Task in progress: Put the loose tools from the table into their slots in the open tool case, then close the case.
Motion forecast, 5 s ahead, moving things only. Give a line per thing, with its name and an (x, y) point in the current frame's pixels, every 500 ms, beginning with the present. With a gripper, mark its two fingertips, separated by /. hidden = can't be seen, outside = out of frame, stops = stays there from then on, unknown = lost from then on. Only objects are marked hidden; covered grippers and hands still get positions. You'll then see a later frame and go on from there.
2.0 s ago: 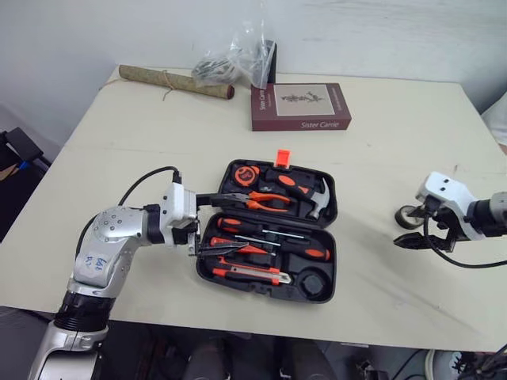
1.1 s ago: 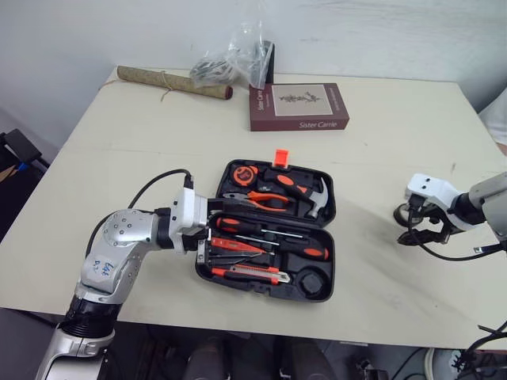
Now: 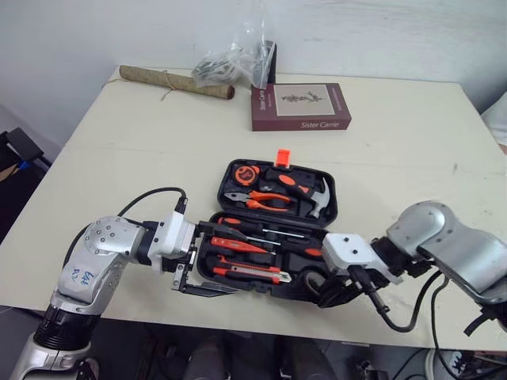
left gripper: (248, 239)/(242, 291) (246, 233)/(243, 285) (242, 231)/(239, 281) (241, 227)/(236, 275) (236, 223)/(232, 270) (225, 221)/(227, 267) (223, 217)/(225, 244) (221, 214)/(222, 221) (215, 210)/(215, 214) (202, 183)/(203, 186) (210, 180)/(211, 183)
right gripper: (316, 293)/(318, 305) (315, 283)/(319, 296) (314, 269)/(324, 295) (309, 268)/(316, 286) (306, 276)/(308, 282) (307, 280)/(309, 287) (314, 255)/(315, 260) (320, 230)/(320, 234) (317, 222)/(317, 226) (329, 204)/(329, 207) (326, 198)/(326, 202)

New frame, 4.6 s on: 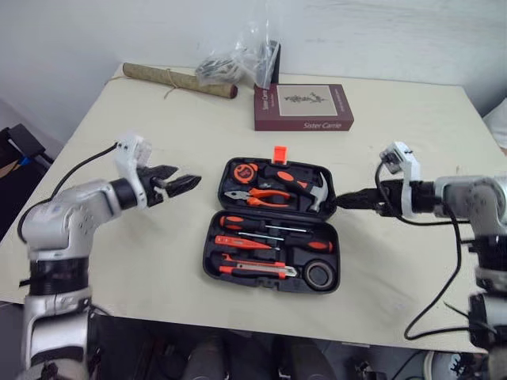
black tape roll: (319, 275) (317, 274) (316, 272) (317, 265) (315, 253) hidden hidden hidden hidden hidden hidden
black tool case with orange latch: (273, 226) (272, 224) (270, 223) (271, 214) (273, 199) (273, 217) (273, 235) (272, 232) (272, 227) (272, 227) (278, 227)
left gripper: (200, 177)/(200, 180) (213, 181)/(213, 184) (222, 182)/(222, 185) (220, 171)/(220, 175) (211, 160)/(214, 163) (215, 166)/(217, 169) (218, 172)/(220, 175) (219, 201)/(220, 205) (236, 216)/(237, 219) (279, 200)/(280, 203) (300, 216)/(301, 219)
right gripper: (332, 199)/(332, 203) (324, 198)/(324, 201) (317, 197)/(317, 201) (321, 191)/(321, 195) (329, 188)/(327, 191) (324, 239)/(323, 243) (319, 291)/(319, 294) (315, 265)/(315, 268) (316, 238)/(316, 242) (325, 240)/(325, 244) (309, 245)/(308, 249)

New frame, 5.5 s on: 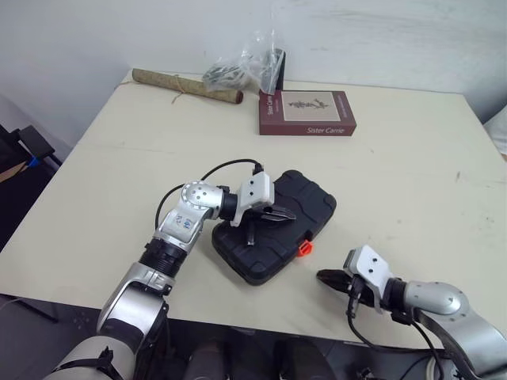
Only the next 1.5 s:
black tool case with orange latch: (274, 227) (270, 228) (266, 230) (263, 230)
right gripper: (318, 272)/(317, 276) (307, 256)/(307, 260) (296, 239)/(296, 243) (290, 230)/(290, 234)

